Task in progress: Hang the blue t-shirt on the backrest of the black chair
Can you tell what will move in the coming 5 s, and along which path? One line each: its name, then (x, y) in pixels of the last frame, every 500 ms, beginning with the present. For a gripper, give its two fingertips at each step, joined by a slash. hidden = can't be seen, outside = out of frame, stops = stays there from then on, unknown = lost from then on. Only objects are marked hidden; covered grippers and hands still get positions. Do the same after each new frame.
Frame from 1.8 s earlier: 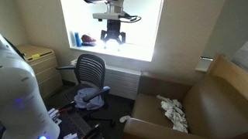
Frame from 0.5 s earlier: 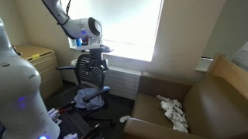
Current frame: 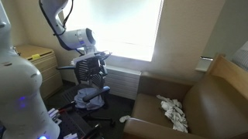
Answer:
blue shirt: (89, 99) (89, 99) (89, 99) (89, 99) (89, 99) (89, 99) (89, 99) (89, 99) (90, 99) (90, 98) (89, 92)
gripper: (104, 83)/(92, 86) (85, 77)/(73, 81) (87, 80)/(77, 84) (85, 82)/(76, 86) (82, 88)/(73, 91) (81, 91)/(73, 95) (86, 95)/(79, 98) (88, 100)/(81, 102) (88, 102)/(85, 102) (88, 89)/(87, 89) (85, 73)/(85, 73)

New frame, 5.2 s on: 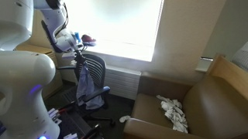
blue shirt: (88, 90) (85, 75) (81, 59) (85, 57) (91, 56) (98, 49) (98, 60) (97, 70) (99, 64) (101, 57) (101, 55)
gripper: (84, 66)/(84, 66) (83, 45)/(82, 45) (78, 19)/(78, 19) (82, 17)/(82, 17) (89, 13)/(89, 13) (103, 5)/(103, 5) (103, 25)/(103, 25) (111, 45)/(111, 45) (115, 32)/(115, 32) (114, 19)/(114, 19) (116, 22)/(116, 22)

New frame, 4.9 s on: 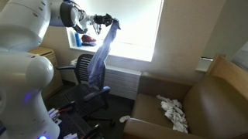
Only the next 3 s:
blue shirt: (101, 55) (101, 57) (102, 55) (102, 53) (102, 55) (101, 63) (100, 70)
gripper: (116, 20)/(116, 20) (116, 25)/(116, 24) (116, 21)/(116, 21) (119, 16)/(119, 16) (115, 23)/(115, 21) (115, 28)/(115, 23) (113, 32)/(116, 25)

